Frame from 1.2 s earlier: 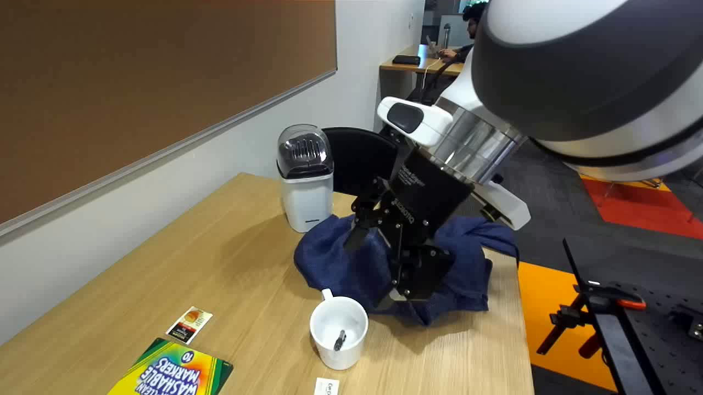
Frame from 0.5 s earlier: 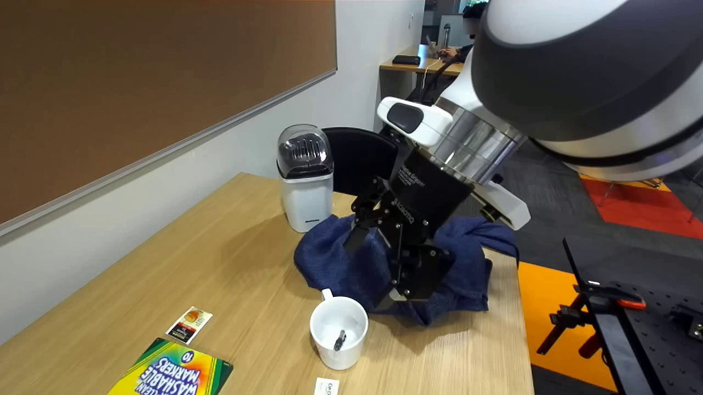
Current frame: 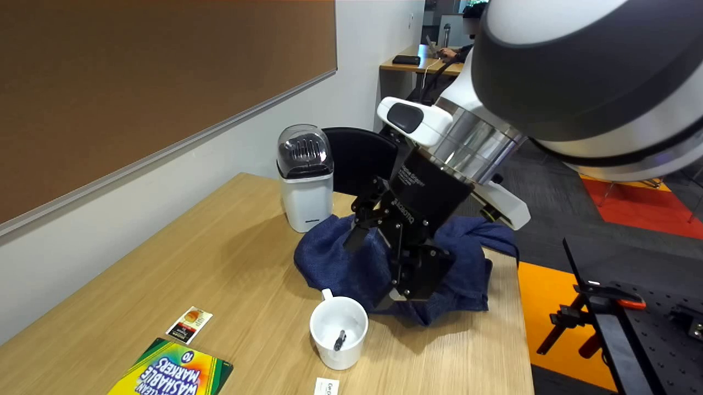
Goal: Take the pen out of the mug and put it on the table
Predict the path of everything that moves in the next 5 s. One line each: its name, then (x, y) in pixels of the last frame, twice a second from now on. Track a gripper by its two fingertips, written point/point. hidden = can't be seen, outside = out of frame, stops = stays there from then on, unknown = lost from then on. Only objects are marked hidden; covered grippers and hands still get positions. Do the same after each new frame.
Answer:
black pen: (339, 340) (339, 340) (339, 340) (339, 340) (339, 340) (339, 340) (339, 340) (339, 340) (339, 340) (334, 339) (324, 340)
gripper: (351, 248)/(379, 302) (348, 248)/(379, 300) (359, 268)/(399, 315) (377, 279)/(430, 311) (361, 278)/(417, 302) (343, 307)/(400, 328) (328, 317)/(383, 337) (318, 325)/(371, 345) (316, 337)/(356, 353) (321, 343)/(333, 348) (320, 346)/(327, 349)

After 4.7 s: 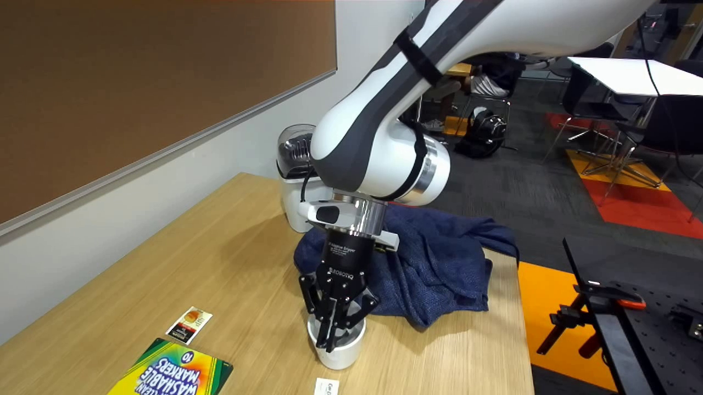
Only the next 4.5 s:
black pen: (331, 339) (320, 340) (303, 332) (307, 320) (323, 281) (382, 273) (417, 301) (450, 333) (440, 352) (439, 365)
gripper: (323, 345)/(330, 348) (313, 348)/(319, 351) (290, 339)/(297, 344) (298, 322)/(305, 329) (321, 277)/(325, 287) (380, 268)/(382, 277) (433, 313)/(435, 321) (454, 334)/(456, 341) (451, 331)/(454, 342) (445, 316)/(458, 356)

